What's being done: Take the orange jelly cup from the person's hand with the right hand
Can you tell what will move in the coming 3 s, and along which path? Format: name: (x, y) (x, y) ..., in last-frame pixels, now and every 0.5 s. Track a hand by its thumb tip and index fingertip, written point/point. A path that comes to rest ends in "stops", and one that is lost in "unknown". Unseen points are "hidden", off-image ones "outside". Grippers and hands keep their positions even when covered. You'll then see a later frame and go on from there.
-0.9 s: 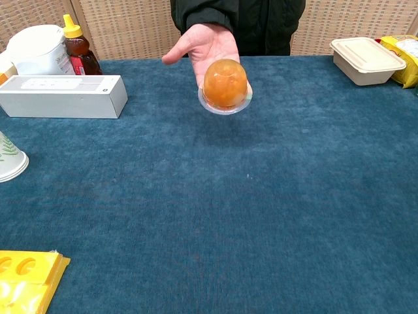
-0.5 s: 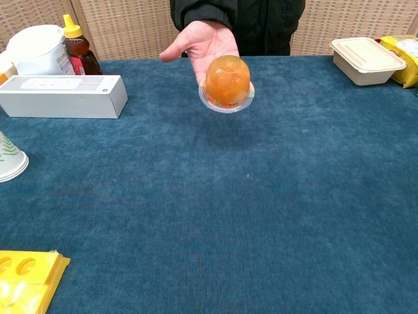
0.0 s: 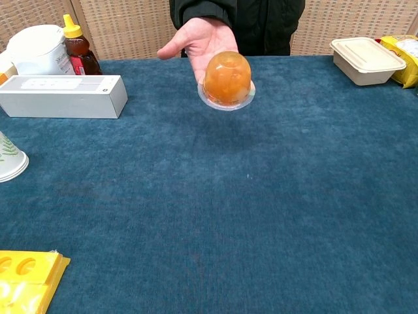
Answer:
orange jelly cup: (227, 80) (229, 79) (229, 75) (231, 66) (286, 57) (319, 104) (310, 145)
hand (human) on the left: (159, 55)/(219, 96) (160, 54)/(221, 95) (159, 53)/(220, 92) (158, 52)/(219, 88) (157, 47)/(220, 82) (149, 41)/(211, 77) (143, 36)/(205, 72)
right hand (five-fingered robot): outside (315, 77)/(314, 1) (256, 87)/(238, 37) (232, 79)/(212, 43) (289, 70)/(269, 34) (323, 116)/(301, 84) (337, 140)/(304, 92)

